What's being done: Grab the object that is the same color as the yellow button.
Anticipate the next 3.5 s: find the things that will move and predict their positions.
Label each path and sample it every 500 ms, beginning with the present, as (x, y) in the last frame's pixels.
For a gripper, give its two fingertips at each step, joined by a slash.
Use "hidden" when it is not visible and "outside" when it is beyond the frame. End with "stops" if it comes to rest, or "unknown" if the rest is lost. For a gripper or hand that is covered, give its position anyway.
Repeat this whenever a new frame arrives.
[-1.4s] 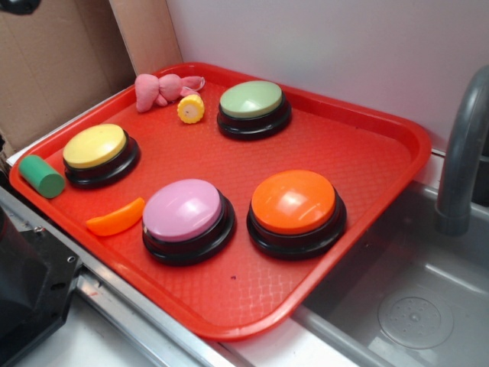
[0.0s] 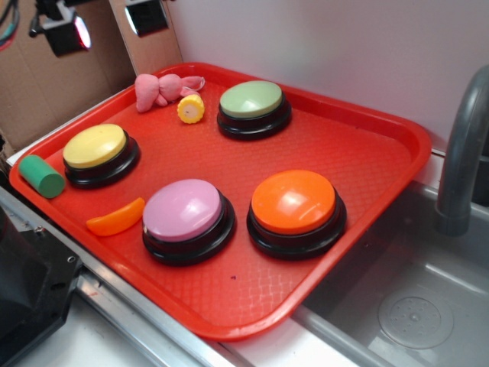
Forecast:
yellow toy corn cob: (191, 109) (191, 109) (191, 109) (191, 109) (195, 107) (180, 92) (143, 62) (122, 72)
robot's right gripper: (85, 46)/(147, 28) (130, 84)/(179, 66) (154, 102)/(199, 85) (169, 115)/(212, 98) (179, 114)/(211, 101) (165, 107)/(199, 98) (133, 63)/(171, 60) (112, 67)/(145, 78)

